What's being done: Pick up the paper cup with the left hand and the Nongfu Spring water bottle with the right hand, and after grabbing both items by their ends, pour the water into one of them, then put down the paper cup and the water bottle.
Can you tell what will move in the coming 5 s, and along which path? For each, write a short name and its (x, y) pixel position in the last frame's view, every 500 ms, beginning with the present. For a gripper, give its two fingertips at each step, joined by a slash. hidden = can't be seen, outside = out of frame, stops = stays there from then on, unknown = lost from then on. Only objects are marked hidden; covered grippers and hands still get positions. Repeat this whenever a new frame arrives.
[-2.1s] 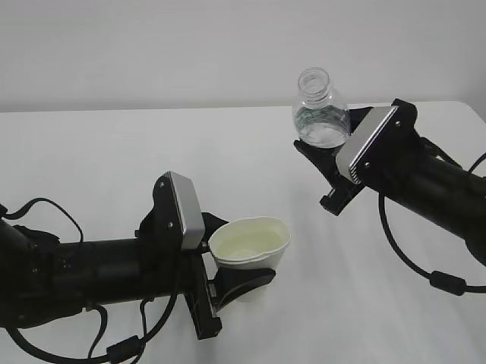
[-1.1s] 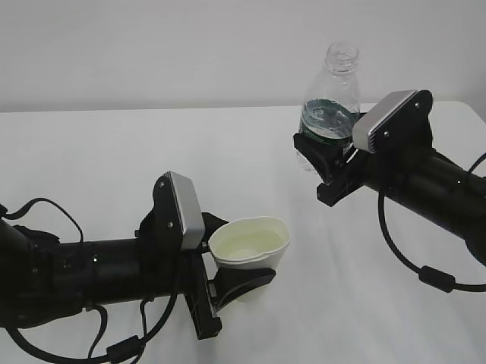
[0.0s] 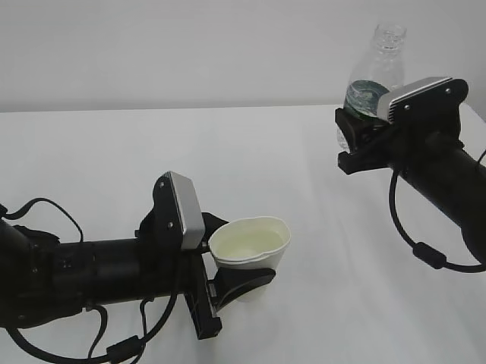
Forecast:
white paper cup: (249, 257) (249, 257) (249, 257) (249, 257) (249, 257) (249, 257) (247, 246) (243, 231) (233, 218) (222, 206) (212, 197)
clear water bottle with green label: (371, 93) (386, 93) (399, 92) (405, 96) (409, 100) (413, 105) (412, 110) (409, 113) (408, 115) stops
robot's left gripper: (257, 241)/(270, 273) (257, 241)/(270, 273) (257, 241)/(270, 273) (257, 241)/(270, 273) (257, 241)/(270, 273) (257, 241)/(270, 273) (255, 233)/(269, 263) (250, 218)/(266, 245) (239, 204)/(257, 226) (225, 192)/(245, 212) (213, 184)/(235, 201)
robot's right gripper: (341, 116)/(370, 103) (357, 118)/(388, 107) (372, 116)/(404, 107) (391, 121)/(423, 112) (403, 118)/(436, 113) (384, 128)/(414, 124) (381, 132)/(411, 128) (379, 134)/(408, 129) (378, 136)/(407, 131) stops

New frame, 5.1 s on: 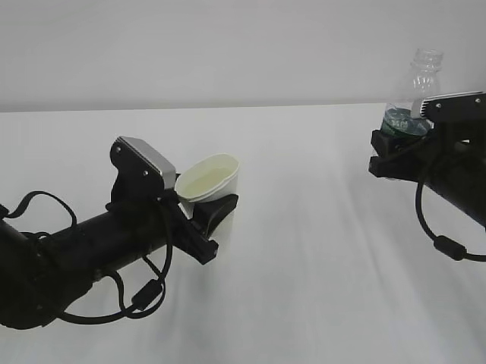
white paper cup: (210, 196) (183, 184) (162, 175) (143, 167) (118, 160) (96, 155) (77, 151) (65, 151) (66, 160) (67, 168) (68, 175)
robot's left gripper: (212, 183)/(233, 200) (184, 171)/(206, 184) (164, 164)/(186, 176) (143, 158)/(166, 168) (118, 152)/(142, 160) (95, 148)/(120, 155) (73, 146)/(99, 151) (64, 145)/(90, 149) (61, 149)/(88, 153) (64, 161)/(90, 164) (65, 170)/(91, 173)

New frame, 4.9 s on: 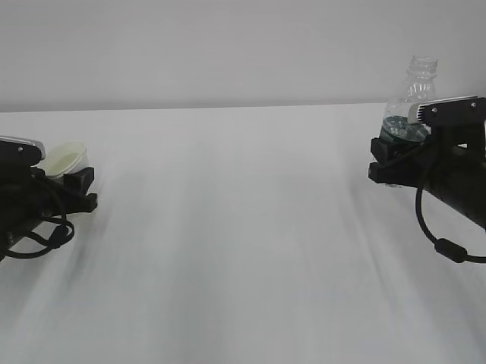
clear water bottle with green label: (405, 124) (405, 124) (401, 134) (398, 138) (398, 137) (398, 136) (398, 135) stops
robot's left gripper: (65, 169)/(91, 173) (65, 170)/(91, 173) (65, 170)/(91, 173) (67, 176)/(92, 180) (67, 176)/(93, 180) (61, 174)/(98, 179) (60, 182)/(97, 187) (46, 187)/(86, 193) (32, 191)/(74, 197) (41, 181)/(81, 189) (70, 186)/(108, 196)
robot's right gripper: (377, 146)/(406, 141) (377, 146)/(406, 141) (374, 155)/(402, 149) (370, 160)/(399, 154) (370, 159)/(398, 153) (370, 159)/(398, 153) (370, 157)/(398, 152) stops

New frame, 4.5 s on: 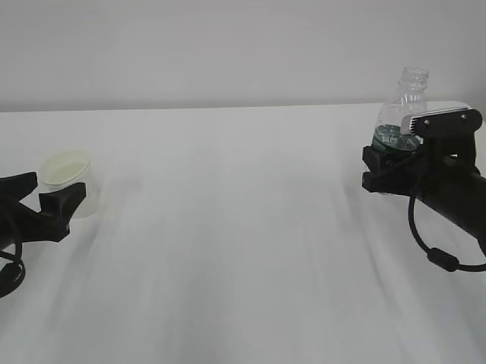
clear water bottle with green label: (396, 133) (396, 133) (396, 133) (395, 134) (394, 140) (393, 147) (386, 147) (381, 153) (374, 156) stops
robot's left gripper: (41, 181)/(81, 189) (72, 186)/(110, 197) (98, 192)/(134, 206) (76, 182)/(114, 190) (50, 179)/(92, 185) stops
robot's right gripper: (369, 155)/(397, 149) (369, 154)/(397, 149) (368, 154)/(396, 149) (367, 155)/(395, 149) (366, 161)/(393, 155) (366, 167)/(393, 162) (362, 161)/(388, 155) (359, 170)/(385, 165) (349, 173)/(376, 165) (345, 170)/(380, 160) (355, 175)/(393, 164)

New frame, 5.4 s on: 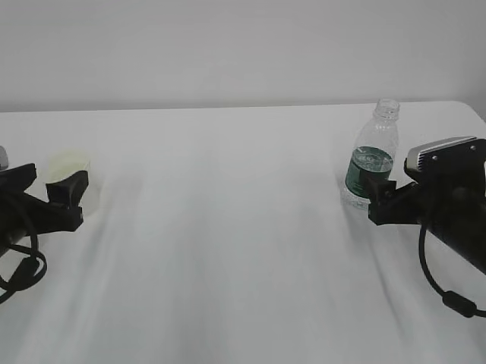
robot's left gripper: (42, 173)/(84, 178) (8, 132)/(55, 137) outside/(28, 117) outside/(4, 103) outside outside outside stops
robot's right gripper: (364, 177)/(404, 166) (376, 172)/(418, 160) (388, 149)/(432, 137) (402, 132)/(450, 119) (419, 120)/(470, 106) (441, 108)/outside (466, 100)/outside outside outside outside outside

